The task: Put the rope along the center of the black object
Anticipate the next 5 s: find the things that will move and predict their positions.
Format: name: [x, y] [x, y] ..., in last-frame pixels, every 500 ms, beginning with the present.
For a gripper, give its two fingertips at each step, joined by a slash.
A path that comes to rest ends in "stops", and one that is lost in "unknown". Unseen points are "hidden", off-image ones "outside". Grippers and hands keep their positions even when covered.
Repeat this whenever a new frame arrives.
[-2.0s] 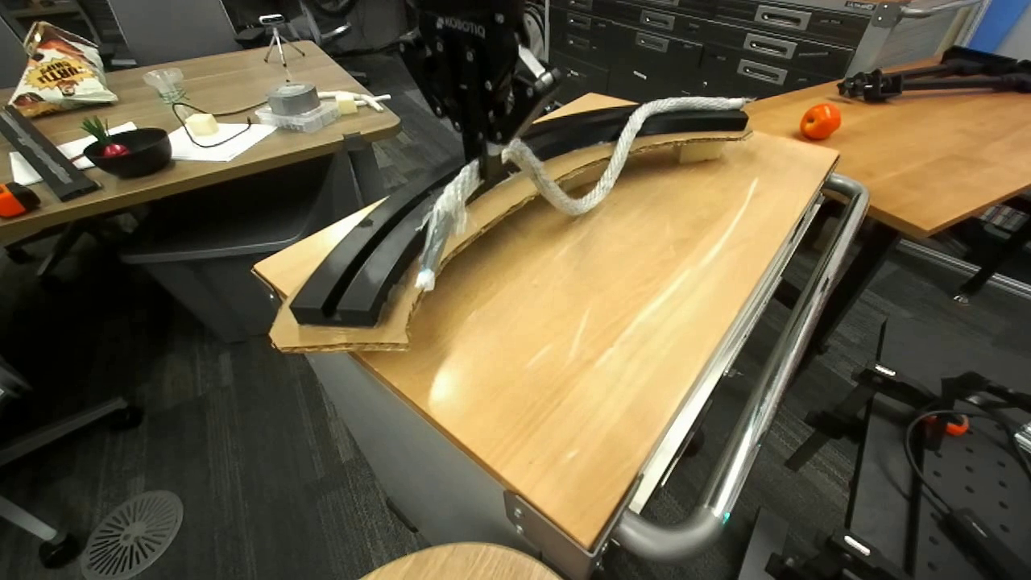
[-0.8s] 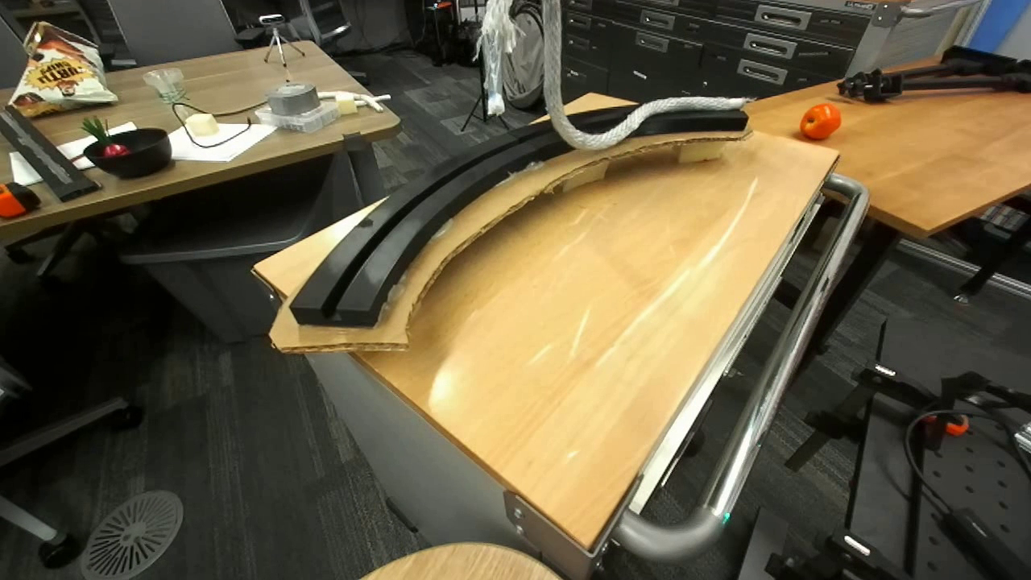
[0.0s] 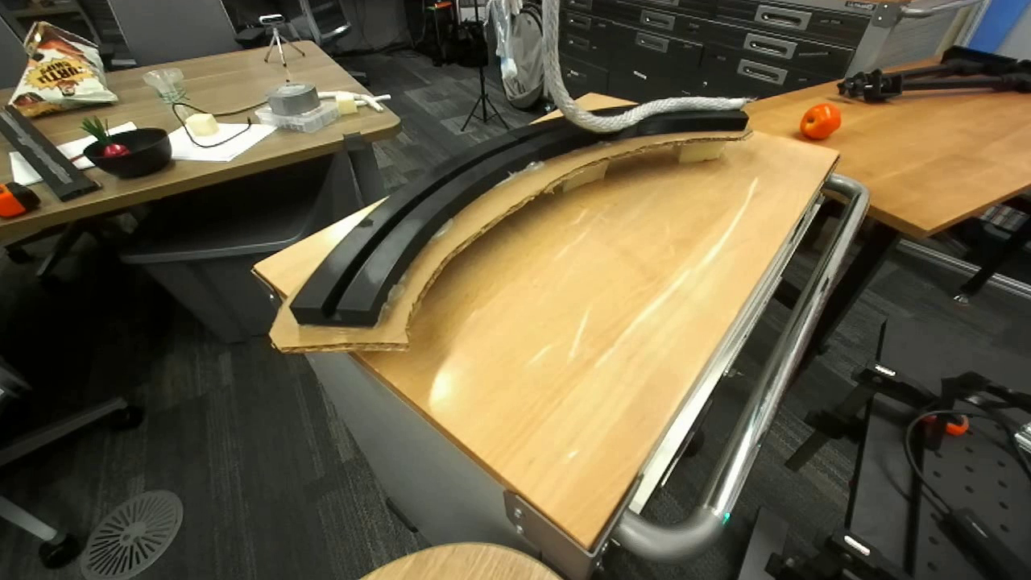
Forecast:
white braided rope: [559, 89] [564, 80] [561, 75] [553, 87] [544, 102] [541, 108] [536, 111] [530, 112] [531, 119] [526, 123] [520, 131]
gripper: outside outside outside outside outside [469, 17]/[477, 15] [466, 41]/[475, 39] [442, 27]/[451, 24] [451, 71]/[459, 68] [441, 102]/[450, 100] [424, 113]/[433, 111]

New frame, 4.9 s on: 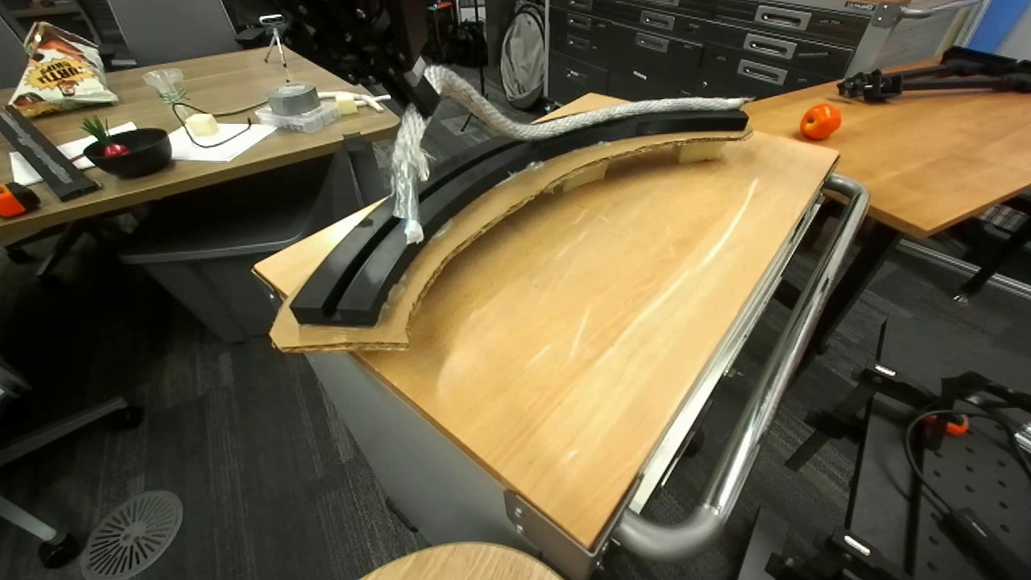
white braided rope: [519, 130] [525, 132] [522, 133] [518, 134] [514, 132] [502, 136] [496, 142] [491, 147] [495, 146] [508, 142] [512, 140]
gripper: [424, 110]/[433, 107] [438, 135]/[446, 133] [444, 145]/[452, 143] [426, 138]/[434, 136] [405, 118]/[412, 118] [382, 133]/[389, 133] [381, 159]/[387, 160] [368, 174]/[374, 174] [385, 193]/[390, 193] [406, 215]/[412, 215] [416, 217]/[422, 217]

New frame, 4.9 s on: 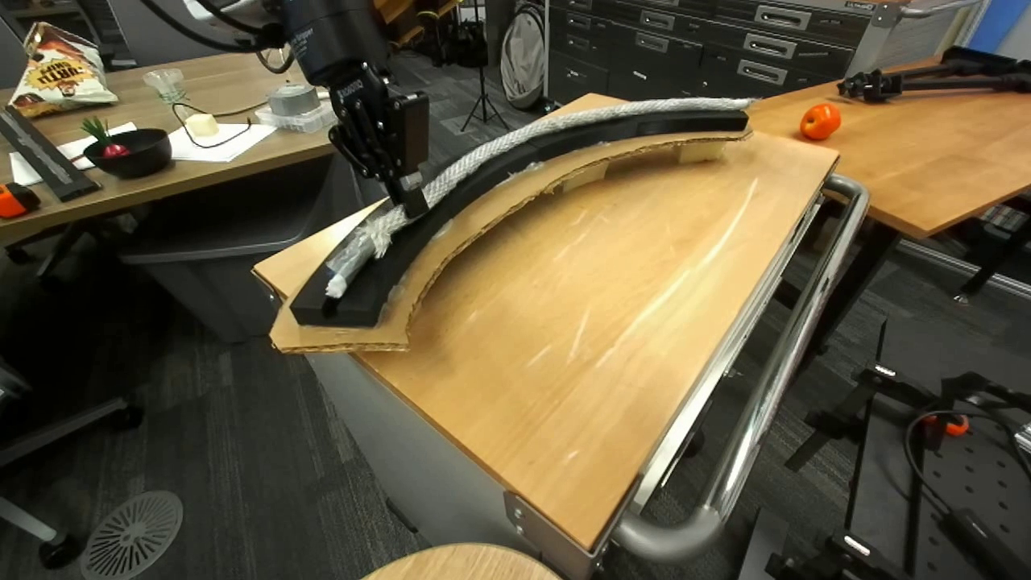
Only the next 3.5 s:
gripper: [415, 217]/[421, 216] [416, 218]/[423, 217] [415, 217]/[422, 216] [403, 216]/[413, 215] [362, 195]/[406, 193] [210, 17]/[291, 36] [203, 8]/[286, 29] [203, 8]/[285, 29]

